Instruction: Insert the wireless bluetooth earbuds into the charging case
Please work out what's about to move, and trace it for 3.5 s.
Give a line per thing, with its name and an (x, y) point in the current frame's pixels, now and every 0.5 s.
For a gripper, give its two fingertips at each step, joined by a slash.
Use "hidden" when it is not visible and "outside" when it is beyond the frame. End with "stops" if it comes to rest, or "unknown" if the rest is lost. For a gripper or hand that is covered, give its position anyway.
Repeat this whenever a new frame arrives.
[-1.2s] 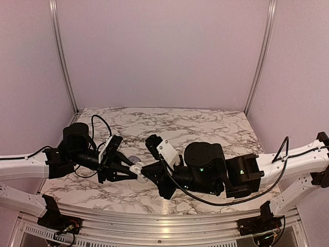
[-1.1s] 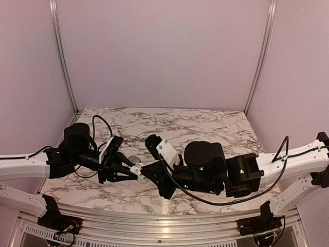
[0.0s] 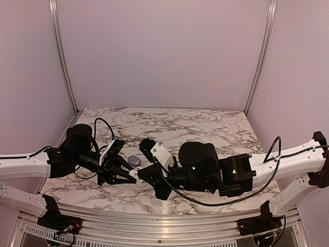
white charging case: (138, 177) (140, 175) (145, 173) (146, 175) hidden hidden hidden (160, 163)
robot's left gripper: (138, 176)/(136, 181) (138, 177)/(136, 182) (142, 172)/(141, 177) (143, 173)/(141, 178) (146, 175)/(145, 179) (155, 175)/(155, 178) (155, 169)/(156, 172) (159, 162)/(160, 164)
robot's right gripper: (138, 175)/(138, 175) (137, 178)/(138, 177) (163, 160)/(166, 156) (153, 176)/(156, 174) (149, 178)/(151, 176) (157, 173)/(159, 173) (158, 178)/(159, 177) (161, 170)/(176, 163)

